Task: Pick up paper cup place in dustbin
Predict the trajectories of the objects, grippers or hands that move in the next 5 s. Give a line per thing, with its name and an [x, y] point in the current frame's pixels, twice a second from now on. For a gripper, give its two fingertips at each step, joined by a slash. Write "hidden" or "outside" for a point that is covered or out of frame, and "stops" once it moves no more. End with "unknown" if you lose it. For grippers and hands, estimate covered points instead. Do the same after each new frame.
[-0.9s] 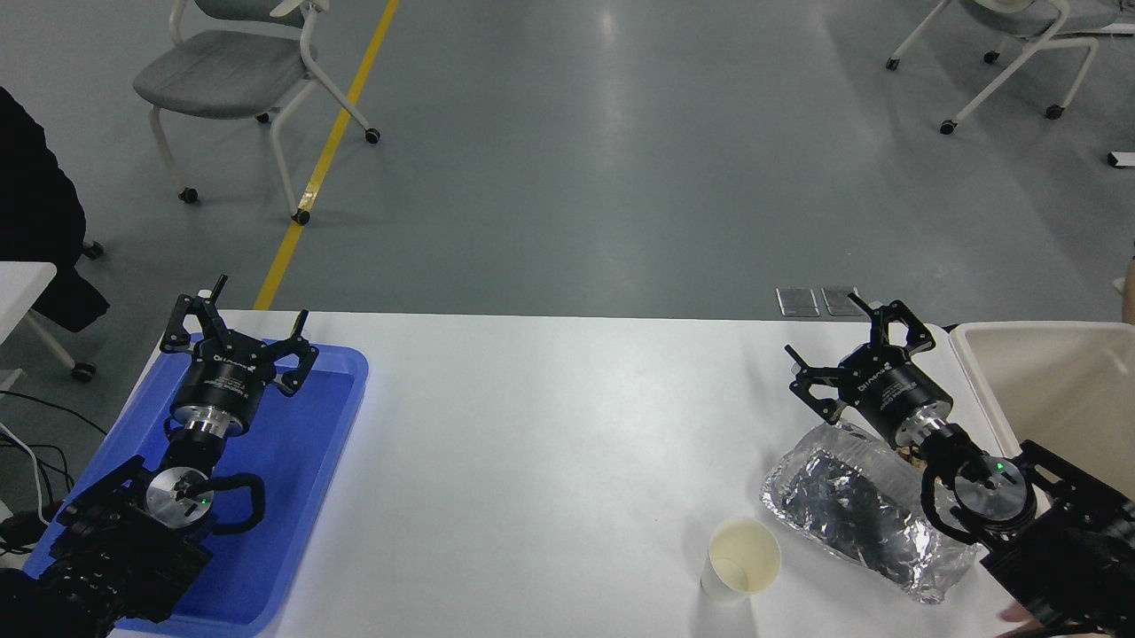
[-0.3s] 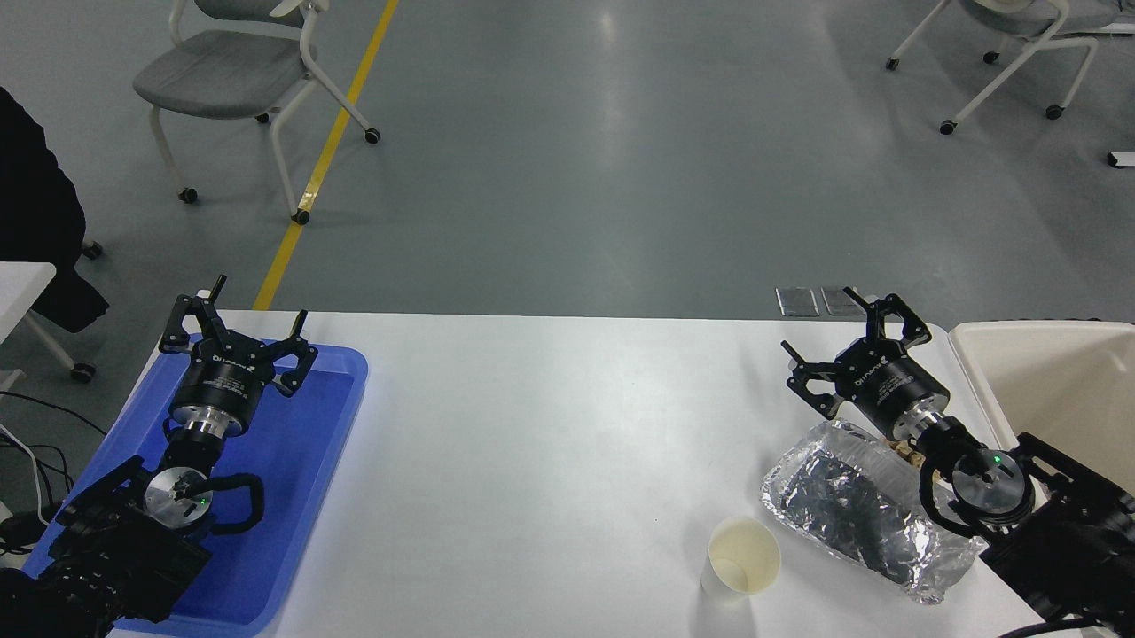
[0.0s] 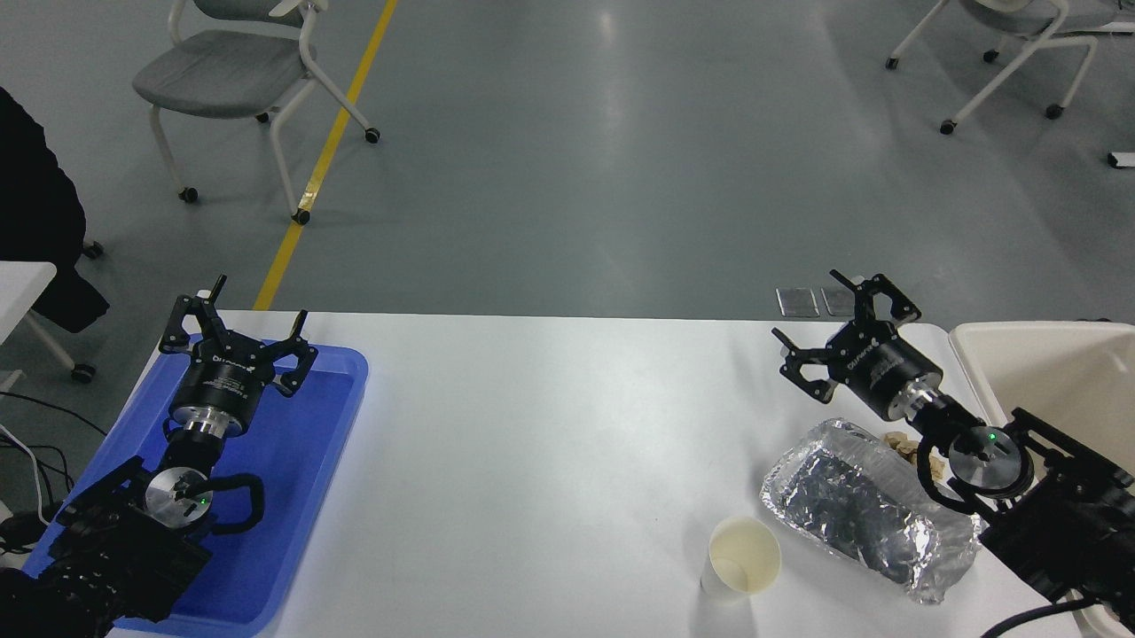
robot's right gripper: [822, 264]/[773, 321] [782, 173]/[777, 247] [752, 224]/[801, 272] [783, 360]/[867, 357] [813, 402]/[904, 367] [767, 380]/[867, 365] [734, 394]/[834, 393] [734, 482]/[824, 477] [740, 523]/[815, 515] [749, 555]/[779, 553] [768, 562]/[768, 562]

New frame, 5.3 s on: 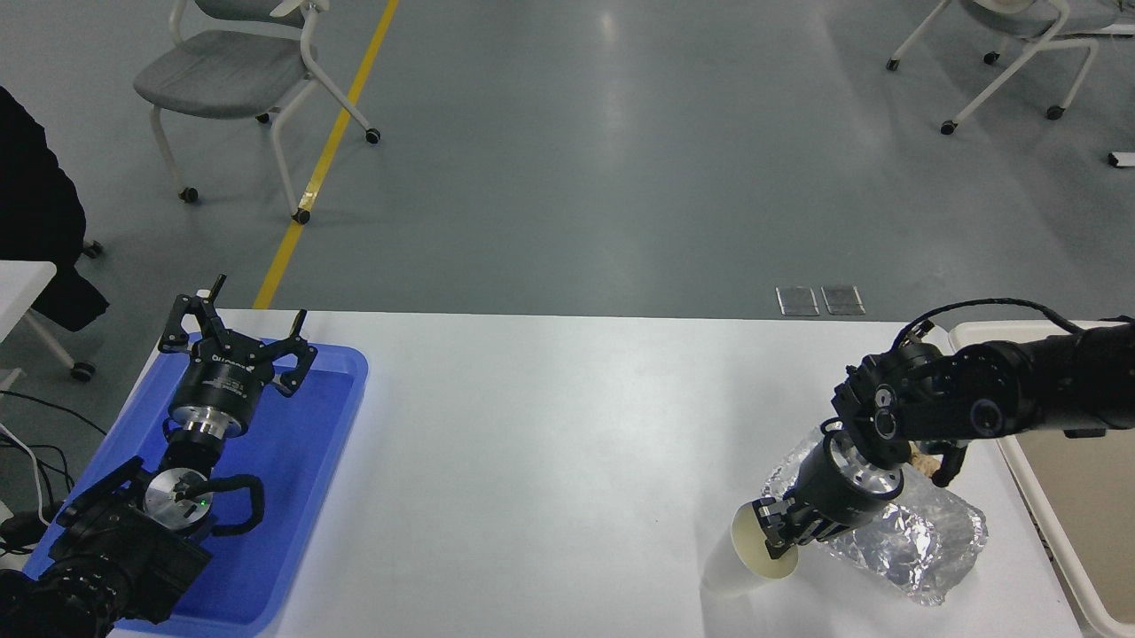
white paper cup: [752, 548] [778, 437] [825, 342] [1007, 315] [1124, 355] [1125, 423] [1089, 447] hidden hidden hidden hidden
robot's right gripper: [775, 556]/[775, 556] [810, 453]/[810, 453] [849, 352]/[849, 352] [1053, 314]/[1053, 314] outside outside [1083, 442]/outside [1085, 417]/outside [1026, 336]/[1111, 360] [865, 352]/[951, 346] [763, 374]/[854, 354]

